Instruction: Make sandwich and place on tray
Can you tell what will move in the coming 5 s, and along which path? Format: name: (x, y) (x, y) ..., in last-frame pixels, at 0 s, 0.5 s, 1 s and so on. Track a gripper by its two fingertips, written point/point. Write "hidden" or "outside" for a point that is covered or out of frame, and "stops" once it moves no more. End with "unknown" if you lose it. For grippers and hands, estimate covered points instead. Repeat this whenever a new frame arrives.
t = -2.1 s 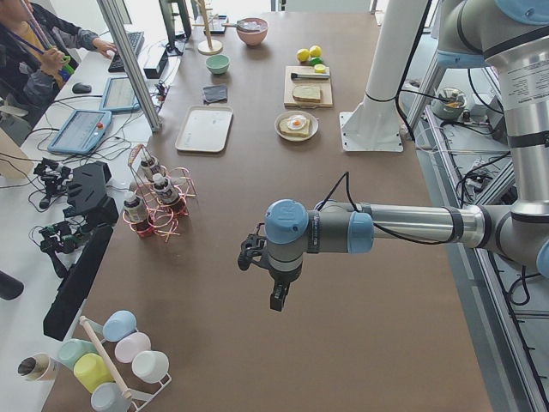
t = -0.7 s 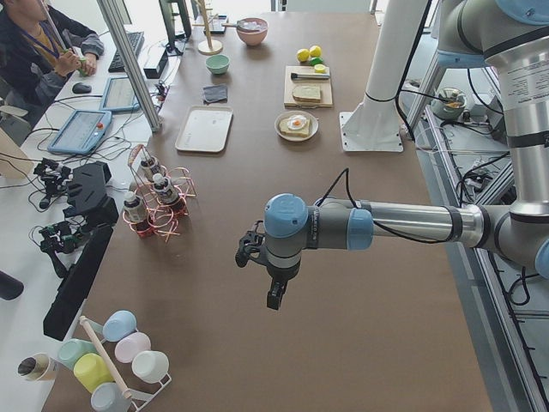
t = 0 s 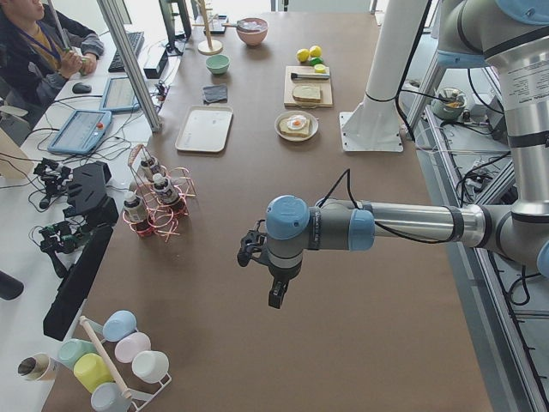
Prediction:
robot's right gripper: (286, 12)/(285, 5) (288, 13)/(286, 6) (291, 12)/(288, 6) (288, 19)/(287, 13) (289, 38)/(291, 34) (297, 61)/(299, 56) (305, 81)/(305, 76) (306, 86)/(306, 81) (305, 89)/(306, 84) stops

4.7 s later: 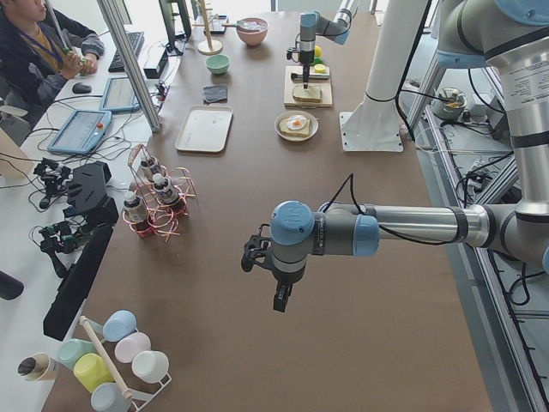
plain bread slice: (306, 93) (306, 93) (305, 92) (304, 91) (301, 95) (299, 100) (297, 104) (296, 109) (296, 115) (295, 118) (295, 119)
robot's right gripper: (305, 91)/(306, 87) (306, 92)/(307, 88) (307, 91)/(307, 90) (304, 86)/(304, 85) (302, 82)/(302, 82) (298, 90)/(298, 90) (300, 99)/(300, 99) (299, 105)/(299, 105) (297, 110)/(297, 110) stops

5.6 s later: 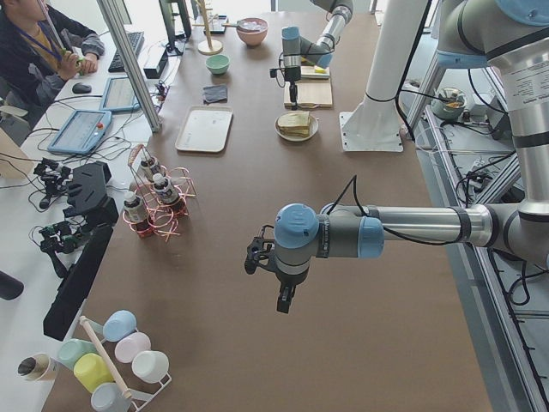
robot's left gripper: (285, 306)/(293, 276) (284, 301)/(292, 272) (277, 280)/(284, 255) (275, 246)/(281, 218) (278, 219)/(282, 193) (276, 191)/(280, 167) (279, 170)/(282, 149) (284, 155)/(286, 136) (288, 145)/(291, 128) (294, 144)/(296, 132) (296, 147)/(298, 136)
robot's right gripper: (294, 113)/(294, 112) (294, 100)/(296, 98) (287, 81)/(290, 80) (281, 66)/(284, 65) (281, 53)/(283, 51) (281, 45)/(282, 42) (279, 32)/(278, 27) (282, 18)/(280, 12) stops

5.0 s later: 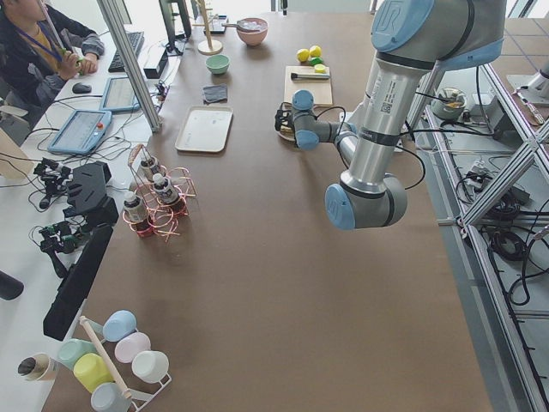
white plate with egg toast: (296, 126) (296, 126) (296, 126) (288, 124) (277, 120) (265, 117) (239, 117) (213, 119) (208, 119) (204, 120) (203, 122)
robot's left gripper: (296, 147)/(298, 136) (297, 146)/(298, 137) (296, 146)/(297, 138) (296, 142)/(296, 142) (287, 135)/(287, 135) (256, 130)/(256, 130) (228, 131)/(228, 131) (214, 136)/(214, 136) (210, 137)/(210, 137) stops

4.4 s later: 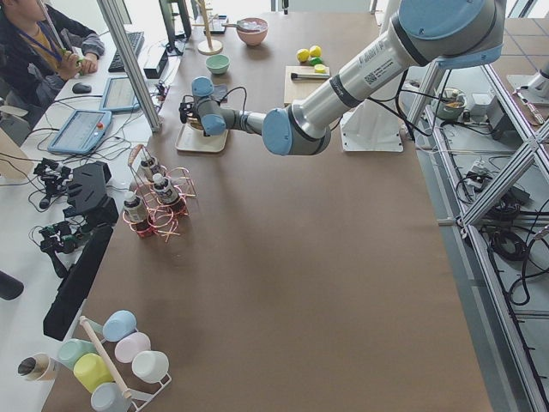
robot's left gripper: (208, 135)/(208, 135) (206, 136)/(206, 136) (206, 136)/(206, 136) (206, 140)/(206, 133) (202, 140)/(201, 131) (211, 146)/(212, 137) (222, 166)/(225, 155) (232, 205)/(239, 191) (256, 254)/(264, 235) (279, 280)/(288, 253) (280, 282)/(289, 253)
robot's right gripper: (287, 16)/(285, 10) (287, 16)/(285, 10) (286, 16)/(284, 10) (286, 16)/(284, 10) (286, 16)/(284, 10) (284, 17)/(281, 11) (279, 17)/(277, 11) (276, 17)/(273, 10) (277, 17)/(274, 9) (281, 17)/(278, 10) (283, 16)/(281, 9)

